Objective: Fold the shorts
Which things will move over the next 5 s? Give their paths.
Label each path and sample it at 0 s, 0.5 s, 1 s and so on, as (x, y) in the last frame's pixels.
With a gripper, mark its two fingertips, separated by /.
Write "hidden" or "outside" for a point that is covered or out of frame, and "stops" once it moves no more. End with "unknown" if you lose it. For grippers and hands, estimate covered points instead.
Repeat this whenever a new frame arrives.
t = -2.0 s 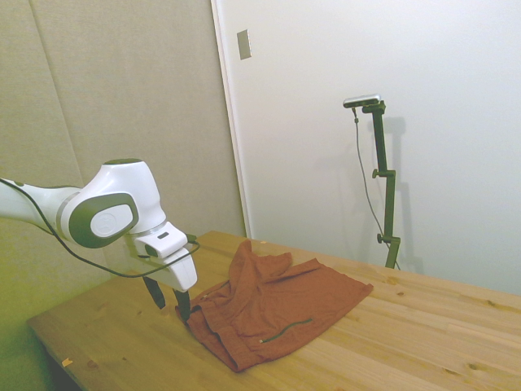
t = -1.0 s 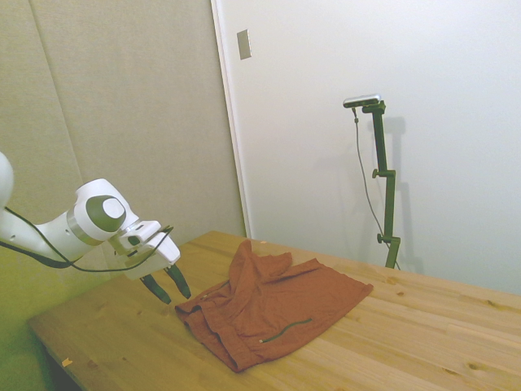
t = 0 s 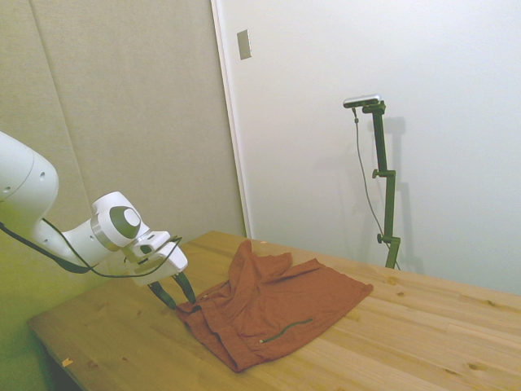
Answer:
rust-orange shorts: (269, 308) (269, 308) (269, 308) (265, 309) (260, 311) (258, 313) (267, 321) stops
gripper: (193, 300)/(175, 305) (194, 305)/(179, 308) (189, 309)/(182, 311) (167, 325)/(167, 325) (156, 316)/(156, 316) (168, 282)/(168, 282) (208, 333)/(208, 333) (238, 357)/(236, 355) (254, 346)/(243, 339) (216, 284)/(195, 294) (196, 283)/(176, 296)

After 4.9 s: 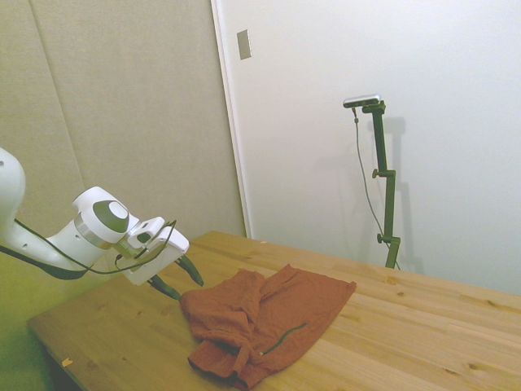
gripper: (201, 283)/(181, 296) (198, 291)/(179, 304) (211, 290)/(193, 304) (208, 288)/(194, 299) (205, 294)/(198, 299) (203, 297)/(202, 298) (232, 271)/(232, 271) (280, 260)/(280, 260) (316, 256)/(316, 256) (335, 246)/(335, 246) (327, 250)/(320, 248)

